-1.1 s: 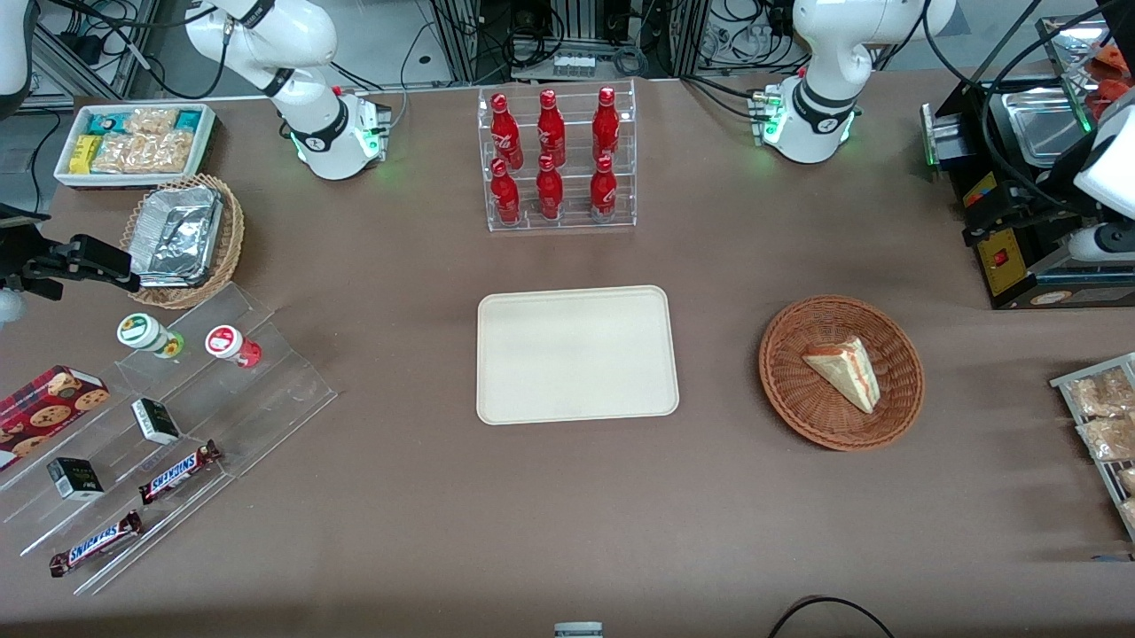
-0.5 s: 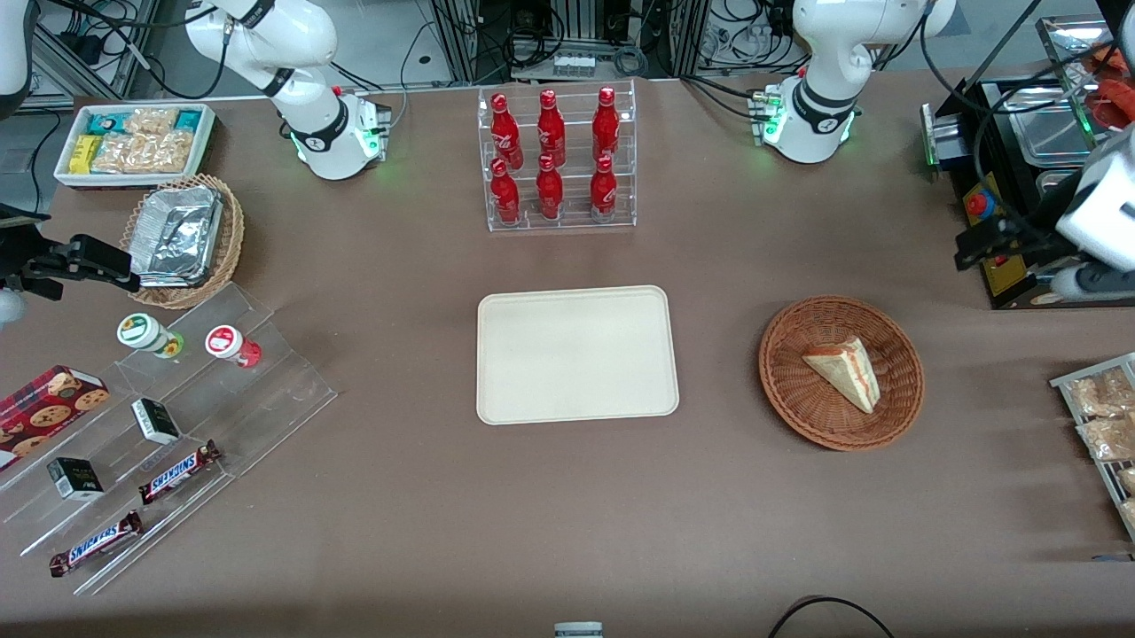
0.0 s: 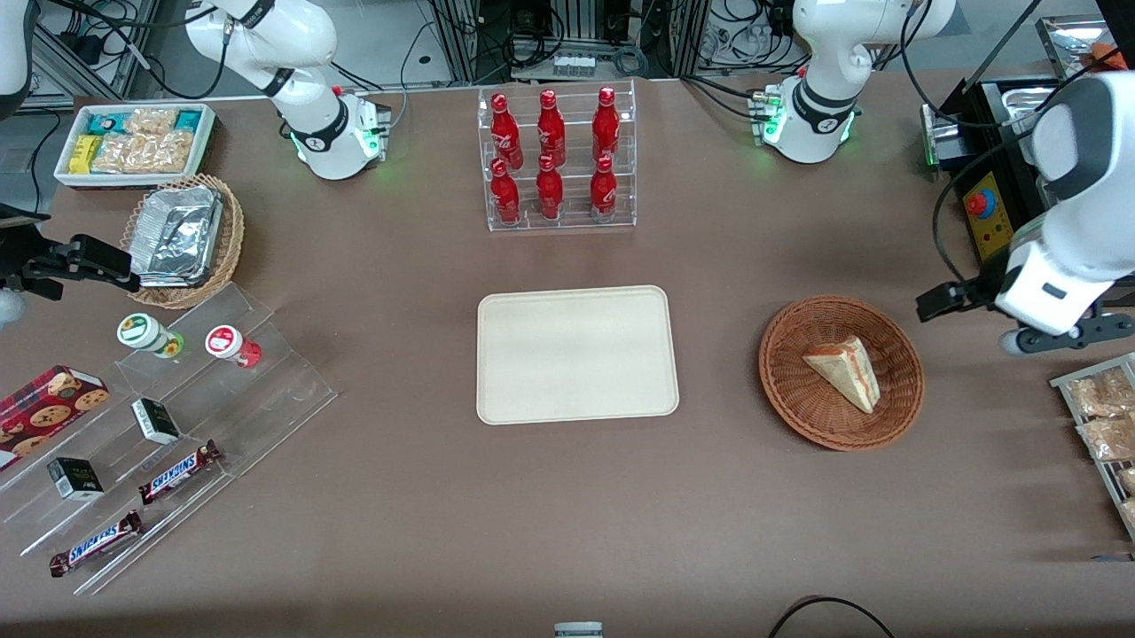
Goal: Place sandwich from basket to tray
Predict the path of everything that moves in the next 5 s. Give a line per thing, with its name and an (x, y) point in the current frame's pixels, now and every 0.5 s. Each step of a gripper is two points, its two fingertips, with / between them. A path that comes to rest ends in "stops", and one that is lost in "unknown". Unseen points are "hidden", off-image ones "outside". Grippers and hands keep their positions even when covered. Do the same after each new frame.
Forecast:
triangular sandwich: (848, 372) (848, 372) (848, 372) (848, 372) (848, 372) (852, 368) (788, 353) (688, 350) (598, 359) (585, 358) (580, 355)
gripper: (923, 316)/(984, 305) (889, 346)/(932, 319) (856, 357)/(891, 326) (837, 366)/(871, 338) (836, 365)/(860, 343) (848, 357)/(858, 349) (802, 327)/(810, 323) (666, 305)/(675, 304) (590, 328)/(598, 327) (572, 330)/(579, 329) (560, 336)/(587, 333)

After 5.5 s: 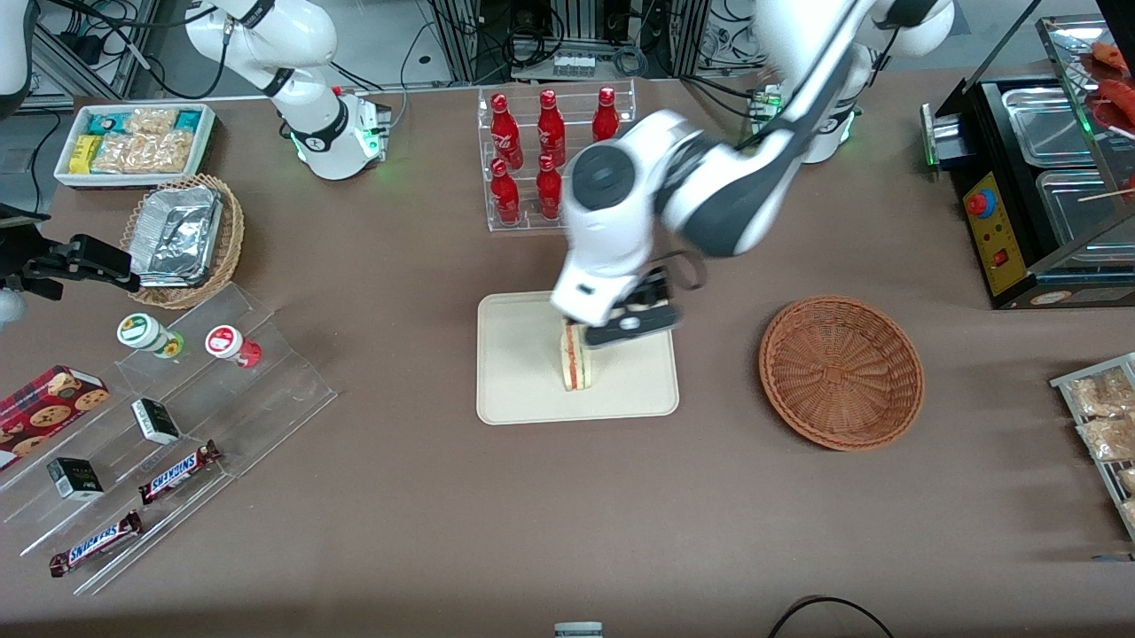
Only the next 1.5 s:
gripper: (590, 326)/(645, 311) (713, 297)/(776, 274) (856, 266)/(927, 251) (922, 240)/(995, 233)

